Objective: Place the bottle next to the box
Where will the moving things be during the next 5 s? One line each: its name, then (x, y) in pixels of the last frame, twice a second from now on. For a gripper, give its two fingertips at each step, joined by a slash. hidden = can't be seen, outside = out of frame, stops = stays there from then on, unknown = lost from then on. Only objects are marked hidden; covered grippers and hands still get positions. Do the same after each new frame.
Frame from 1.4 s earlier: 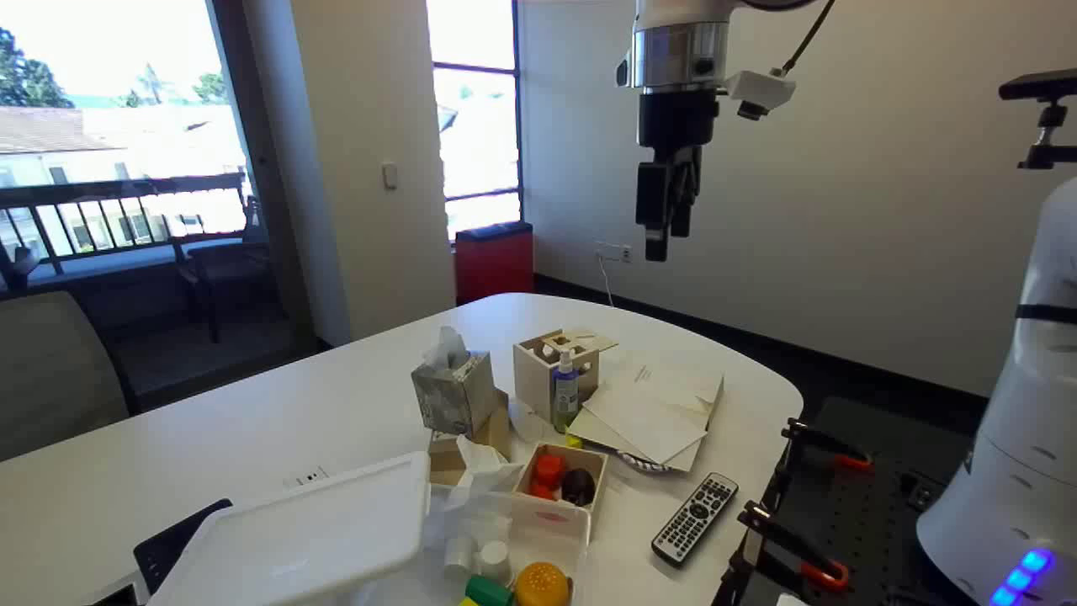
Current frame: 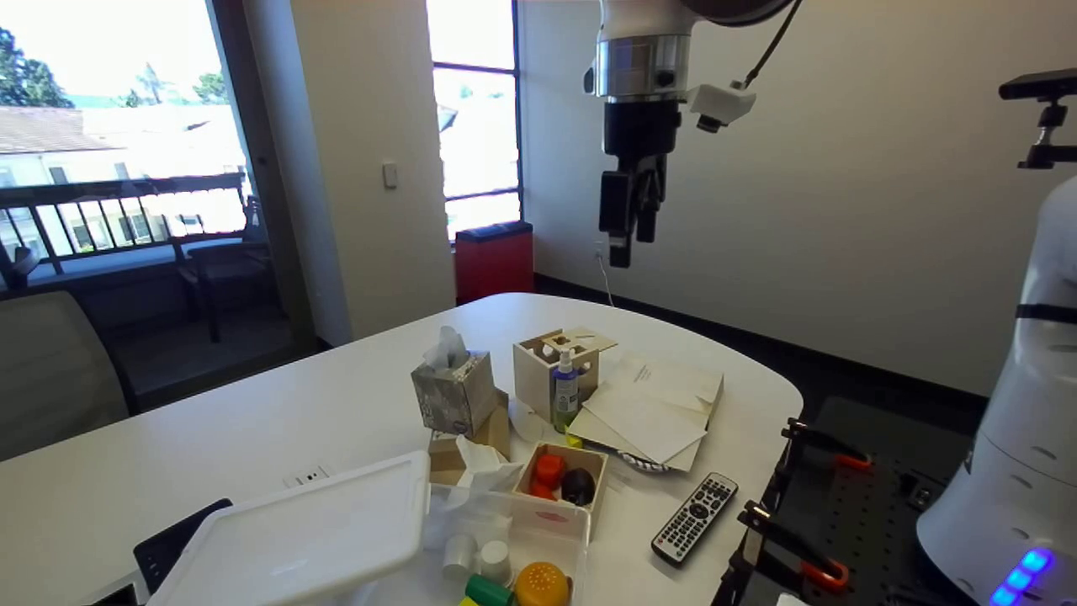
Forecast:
gripper: (641, 242)/(619, 265) (545, 264)/(511, 285) (542, 282)/(506, 298) (576, 304)/(540, 319) (581, 328)/(543, 339) (584, 345)/(547, 354) (584, 349)/(546, 358) (583, 357)/(545, 365) (580, 364)/(547, 371) (570, 368)/(557, 371) (568, 369)/(556, 372)

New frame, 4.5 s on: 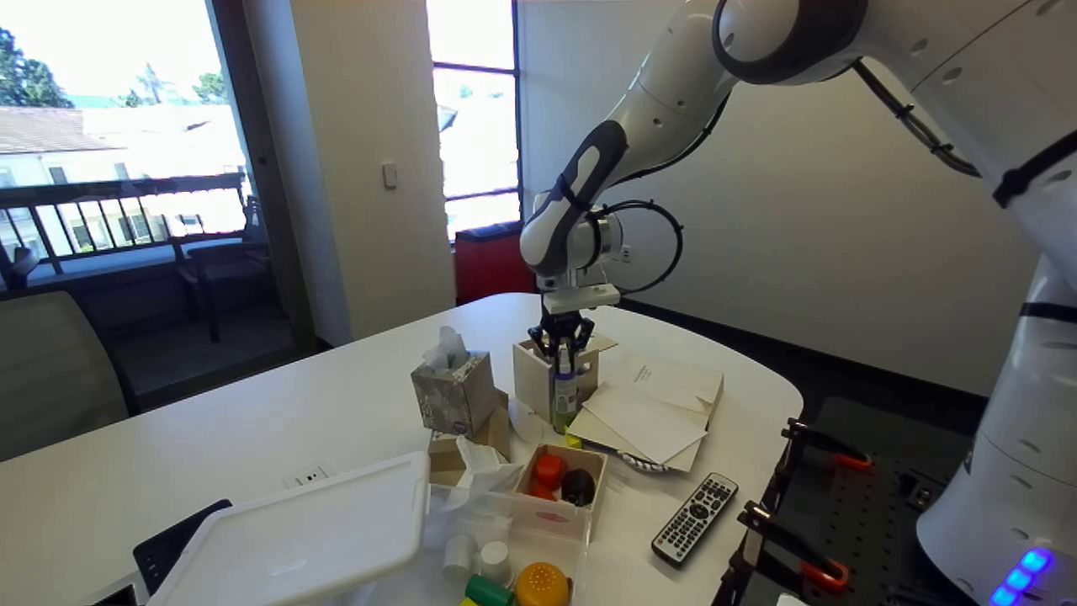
spray bottle with green liquid: (564, 394) (562, 392) (555, 379) (562, 369) (604, 385) (625, 407) (627, 430) (627, 449) (623, 456) (620, 462) (621, 466)
gripper: (570, 368)/(557, 371) (568, 369)/(556, 372) (559, 352)/(546, 356) (560, 335)/(546, 339) (604, 346)/(588, 351) (644, 373)/(627, 379) (641, 390)/(625, 396) (630, 412)/(614, 418) (631, 420)/(616, 425) (623, 426)/(608, 430) (627, 429)/(611, 434)

